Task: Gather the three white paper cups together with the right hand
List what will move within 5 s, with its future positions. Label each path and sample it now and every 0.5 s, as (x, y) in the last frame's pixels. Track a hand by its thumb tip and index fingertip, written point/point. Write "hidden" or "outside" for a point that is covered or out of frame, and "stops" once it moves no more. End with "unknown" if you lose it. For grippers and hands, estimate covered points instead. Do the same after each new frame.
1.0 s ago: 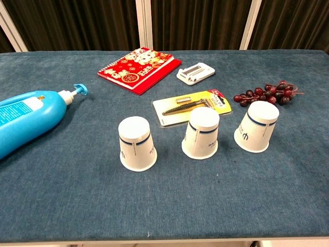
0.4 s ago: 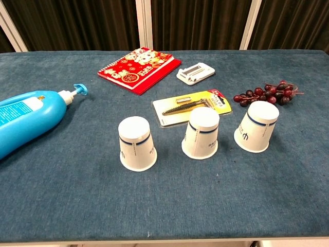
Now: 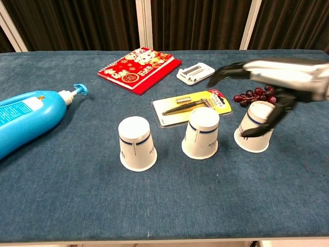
white paper cup with blue stripe: (201, 134) (201, 132) (189, 135) (178, 143) stops
white paper cup with blue stripe: (257, 127) (257, 127) (257, 127) (257, 127) (257, 127) (256, 125) (254, 119) (213, 98) (155, 98) (149, 106) (150, 109)
silver and black robot hand: (242, 134)/(209, 86) (209, 136)/(188, 109) (197, 138)/(179, 113) (187, 144)/(168, 114) (224, 133)/(203, 96) (274, 121)/(253, 89) (269, 117)/(252, 92) (228, 93)/(210, 69) (167, 92)/(148, 67) (159, 100)/(139, 76) (160, 101)/(141, 74)

